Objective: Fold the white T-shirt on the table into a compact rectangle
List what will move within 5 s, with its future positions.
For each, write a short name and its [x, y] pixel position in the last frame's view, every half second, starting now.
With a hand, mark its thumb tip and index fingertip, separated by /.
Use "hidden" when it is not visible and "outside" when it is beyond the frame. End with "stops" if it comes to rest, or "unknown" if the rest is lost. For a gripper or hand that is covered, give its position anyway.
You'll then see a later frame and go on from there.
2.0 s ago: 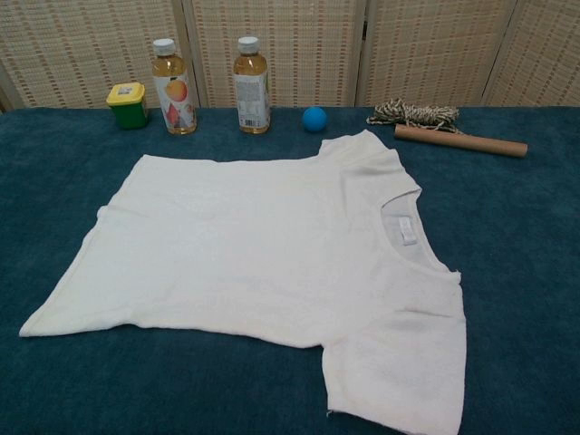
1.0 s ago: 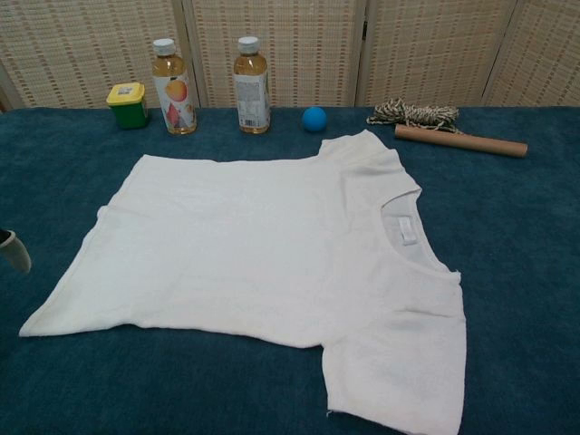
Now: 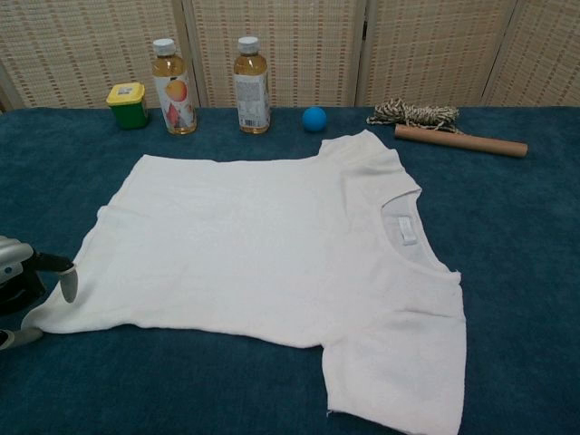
white T-shirt: [275, 257] [275, 257] [275, 257] [275, 257] [275, 257] [275, 257] [275, 257] [275, 257] [275, 256] [277, 256] [292, 268]
left robot hand: [42, 332]/[71, 301] [54, 316]/[70, 302] [60, 302]/[69, 302] [63, 304]/[72, 303] [59, 305]/[68, 304] [58, 308]/[67, 306] [53, 309]/[63, 306] [52, 309]/[61, 306] [52, 309]/[61, 306] [42, 304]/[50, 301] [8, 312]/[10, 305]
right robot hand: outside outside outside [578, 258]/[561, 204] [513, 334]/[488, 296] [491, 347]/[470, 313] [468, 345]/[448, 315] [447, 329]/[430, 312] [441, 315]/[431, 314] [465, 300]/[451, 298] [541, 286]/[522, 287]

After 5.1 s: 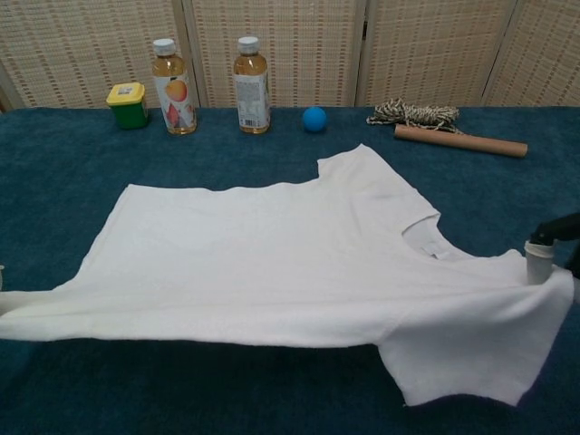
white T-shirt: [295, 271] [295, 321] [286, 343] [285, 321] [289, 305] [281, 301] [274, 299] stops
left robot hand: [0, 314]/[0, 306] outside outside outside [55, 274]/[63, 273] [83, 262]/[91, 261] [87, 262]/[108, 242] [71, 265]/[112, 205] [41, 249]/[80, 163] [2, 237]/[42, 140] [0, 227]/[12, 130]
right robot hand: [559, 283]/[538, 285] outside outside outside [574, 270]/[558, 275] [526, 249]/[512, 255] [492, 239]/[481, 244] [468, 236]/[457, 241] [448, 237]/[437, 239] [439, 253]/[403, 204] [470, 248]/[429, 166]

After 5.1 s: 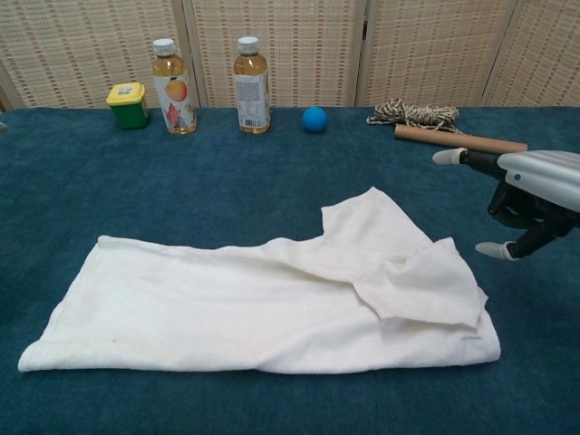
right robot hand: [477, 247]/[434, 159] [480, 320]/[422, 259] [448, 316]/[412, 282] [425, 292]/[418, 289] [421, 266]/[415, 264] [402, 227]/[398, 223] [388, 203]/[377, 189] [383, 196]/[359, 152] [387, 183]/[365, 122] [394, 195]/[372, 153] [389, 208]/[370, 185]

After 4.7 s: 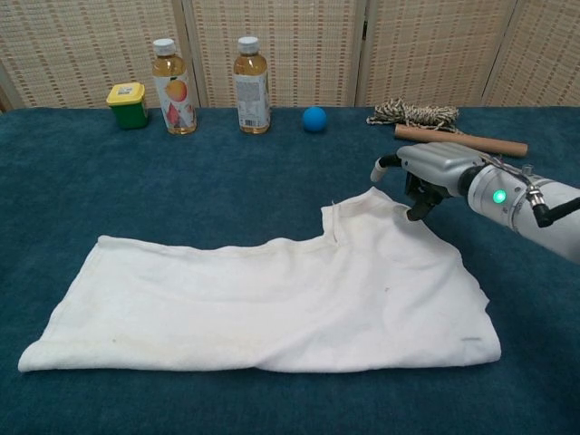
left robot hand: outside outside outside outside outside outside outside outside outside [0, 255]/[51, 211] [52, 273]/[100, 241]
right robot hand: [396, 209]/[373, 180] [385, 208]/[369, 189] [385, 209]/[374, 195] [385, 208]/[382, 199] [404, 217]/[398, 207] [431, 262]/[417, 249] [448, 275]/[415, 259] [465, 300]/[420, 282] [484, 241]/[436, 221] [555, 147]/[500, 123] [578, 148]/[537, 115]

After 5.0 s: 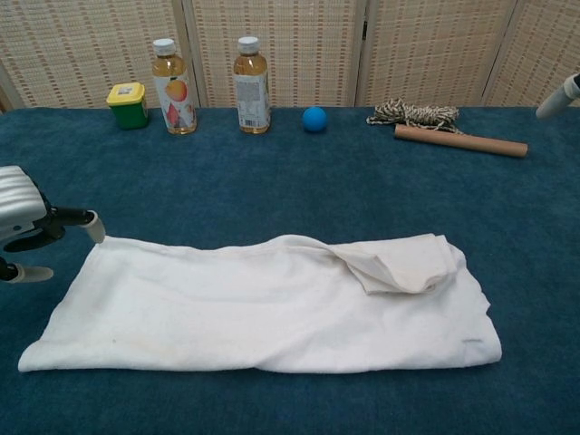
white T-shirt: [267, 305] [267, 305] [267, 305] [267, 305] [267, 305] [268, 305] [256, 304] [207, 299] [194, 299] [226, 297] [255, 298]
left robot hand: [52, 273]/[100, 241] [63, 286]/[111, 259] [66, 293]/[114, 270] [78, 295]/[123, 276] [88, 296]/[109, 290] [91, 290]/[102, 292] [69, 282]/[79, 284] [3, 262]/[13, 263] [3, 256]/[13, 256] [102, 237]/[114, 237] [189, 234]/[200, 231]
right robot hand: [578, 148]/[537, 115] [578, 152]/[556, 116] [578, 155]/[561, 119] [578, 152]/[572, 115] [578, 150]/[576, 111] [578, 149]/[578, 110] [578, 146]/[573, 107] [578, 140]/[561, 100] outside outside outside

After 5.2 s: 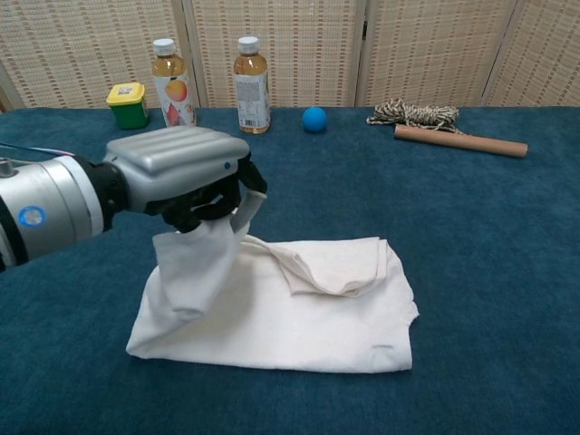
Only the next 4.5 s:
white T-shirt: [266, 298] [280, 299] [288, 302] [291, 303] [292, 303] stops
left robot hand: [223, 232]/[235, 229] [288, 242]/[299, 240] [326, 259]/[337, 259] [340, 278]/[360, 266] [350, 292]/[407, 225] [365, 283]/[426, 189] [355, 287]/[418, 189] [337, 319]/[413, 221] [367, 348]/[447, 244] [338, 293]/[398, 180]

